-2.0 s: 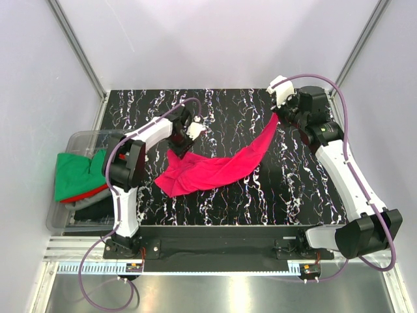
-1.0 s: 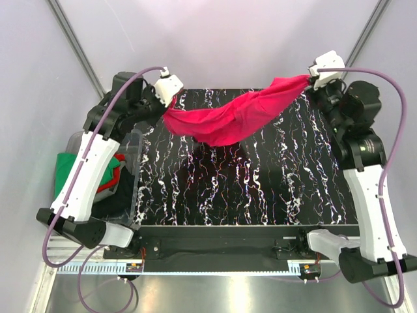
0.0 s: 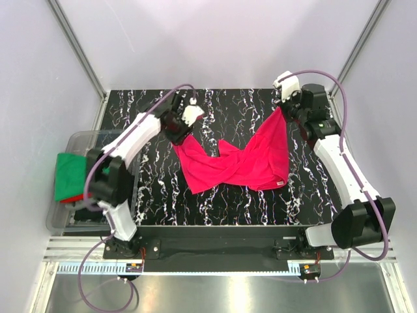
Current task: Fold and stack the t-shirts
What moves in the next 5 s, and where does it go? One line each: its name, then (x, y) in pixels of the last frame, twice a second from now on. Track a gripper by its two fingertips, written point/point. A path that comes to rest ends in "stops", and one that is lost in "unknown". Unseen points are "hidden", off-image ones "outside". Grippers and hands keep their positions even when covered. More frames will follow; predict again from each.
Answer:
pink-red t-shirt: (241, 160) (241, 160) (241, 160) (241, 160) (242, 140) (249, 124) (257, 129) (245, 150) (236, 166) (235, 122) (255, 105)
robot's left gripper: (178, 138)/(183, 144) (193, 181)/(196, 189) (196, 183)/(199, 190) (194, 188)/(196, 191) (187, 147)/(187, 147) (165, 94)/(165, 94) (137, 66)/(137, 66) (147, 79)/(147, 79) (172, 117)/(172, 117) (174, 82)/(174, 82) (157, 76)/(157, 76)
robot's right gripper: (283, 105)/(283, 105) (285, 105)/(285, 105) (285, 105)/(285, 105) (286, 105)/(286, 105) (308, 76)/(308, 76) (337, 57)/(337, 57) (395, 52)/(395, 52) (361, 58)/(361, 58) (294, 85)/(294, 85) (304, 42)/(304, 42) (352, 48)/(352, 48)

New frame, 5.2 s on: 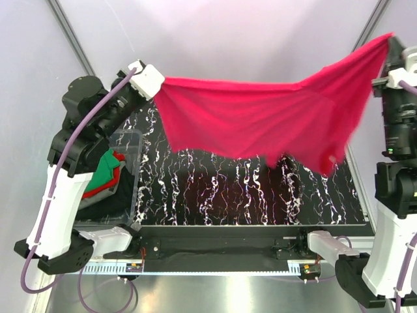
pink-red t-shirt: (274, 116) (259, 140) (244, 163) (241, 149) (242, 142) (242, 145) (241, 145) (240, 143) (240, 145) (240, 148) (240, 151)
robot's left gripper: (149, 75)/(149, 75) (163, 92)/(163, 92) (177, 124)/(177, 124) (173, 109)/(173, 109) (175, 102)/(175, 102) (178, 104)/(178, 104) (170, 104)/(170, 104) (172, 100)/(172, 100) (168, 102)/(168, 102) (168, 112)/(168, 112) (168, 124)/(168, 124)
robot's right gripper: (392, 34)/(392, 34) (331, 46)/(331, 46) (287, 93)/(287, 93) (287, 67)/(287, 67) (291, 74)/(291, 74) (297, 80)/(297, 80) (292, 97)/(292, 97) (294, 77)/(294, 77) (293, 88)/(293, 88) (297, 94)/(297, 94) (296, 113)/(296, 113)

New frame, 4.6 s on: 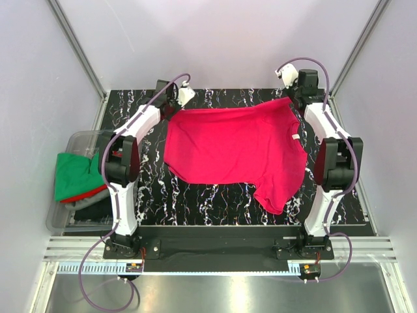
robot's left gripper: (168, 112)/(168, 112) (168, 128)/(168, 128) (166, 135)/(169, 139) (169, 114)/(175, 120) (175, 134)/(180, 137) (176, 135)/(180, 138) (175, 137)/(180, 140) (175, 138)/(180, 141) (175, 138)/(180, 141) stops
robot's right gripper: (298, 95)/(298, 95) (296, 120)/(296, 120) (295, 133)/(296, 132) (280, 112)/(287, 107) (269, 130)/(274, 126) (266, 131)/(271, 127) (265, 127)/(267, 126) (263, 127)/(263, 127) (261, 134)/(261, 134) (257, 145)/(261, 142) (264, 126)/(265, 125)

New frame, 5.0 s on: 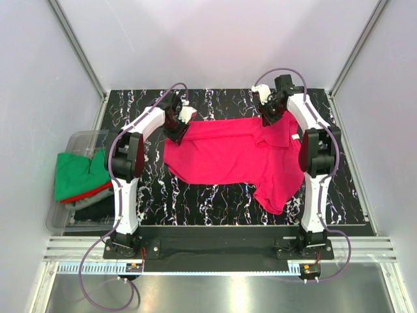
robot's left gripper: (175, 141)/(179, 144) (171, 135)/(176, 138) (171, 131)/(176, 134) (173, 118)/(178, 122) (172, 123)/(177, 127) stops
robot's right gripper: (264, 126)/(265, 125) (277, 137)/(277, 136) (286, 132)/(287, 132) (294, 109)/(295, 108) (294, 119)/(295, 119) (292, 118)/(298, 116) (292, 115)/(295, 113) (293, 117)/(293, 117) (295, 117)/(295, 117) (299, 117)/(299, 117) (300, 118)/(300, 118)

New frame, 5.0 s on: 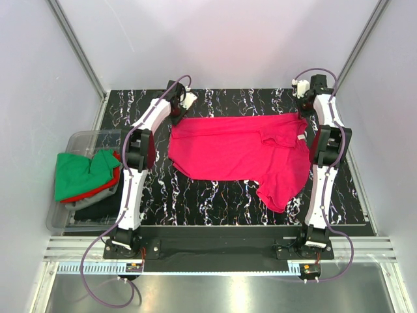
robot's left gripper: (171, 122)/(175, 125) (171, 114)/(178, 120) (170, 133)/(172, 136) (172, 162)/(172, 162) (179, 162)/(179, 162) (180, 163)/(180, 163) (178, 165)/(178, 165) (179, 166)/(179, 166) (177, 169)/(177, 169) (173, 171)/(173, 171) (170, 159)/(173, 162)
robot's right gripper: (300, 118)/(300, 118) (302, 112)/(310, 109) (296, 106)/(304, 102) (277, 129)/(283, 126) (274, 130)/(279, 127) (272, 127)/(277, 124) (263, 126)/(268, 123) (262, 127)/(267, 124) (264, 127)/(269, 124) (265, 125)/(270, 122) (265, 125)/(271, 120)

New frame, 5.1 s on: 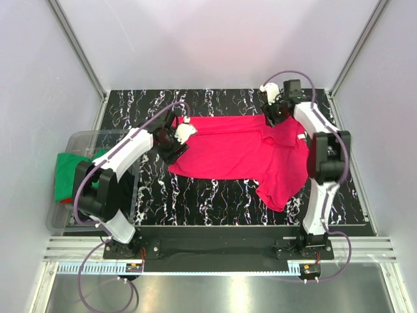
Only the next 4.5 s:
robot's left gripper: (167, 153)/(174, 163) (164, 158)/(171, 168) (161, 157)/(169, 168) (160, 157)/(168, 167) (160, 159)/(167, 169) (151, 163)/(158, 174) (162, 164)/(168, 174) (167, 167)/(172, 174) (171, 171)/(171, 171) (167, 172)/(167, 172)
robot's right gripper: (267, 124)/(274, 118) (281, 185)/(282, 175) (285, 209)/(283, 196) (283, 215)/(280, 203) (280, 207)/(280, 206) (282, 197)/(282, 197) (284, 195)/(284, 195) (283, 192)/(283, 192) (284, 192)/(284, 192) (286, 174)/(286, 174)

